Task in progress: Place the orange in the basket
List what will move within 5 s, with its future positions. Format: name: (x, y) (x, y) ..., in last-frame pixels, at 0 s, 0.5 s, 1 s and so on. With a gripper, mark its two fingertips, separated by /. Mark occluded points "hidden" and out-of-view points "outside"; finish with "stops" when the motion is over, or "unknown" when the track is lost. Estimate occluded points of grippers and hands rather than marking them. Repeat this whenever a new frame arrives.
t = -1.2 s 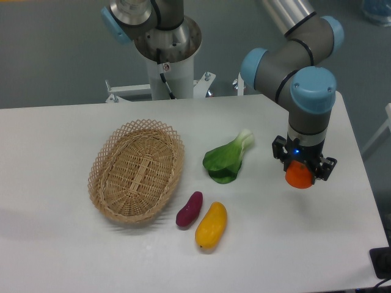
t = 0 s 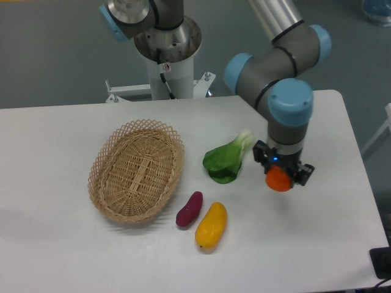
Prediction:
orange: (279, 178) (233, 179) (180, 183) (143, 180) (135, 177) (137, 180) stops
gripper: (293, 183)/(269, 171) (245, 184)/(224, 170) (191, 191)/(172, 175) (147, 188)/(131, 172) (140, 183)/(124, 166) (135, 180)/(115, 161) (153, 187)/(128, 171) (217, 179)/(186, 170) (261, 170)/(230, 159) (301, 155)/(268, 144) (325, 147)/(291, 135)

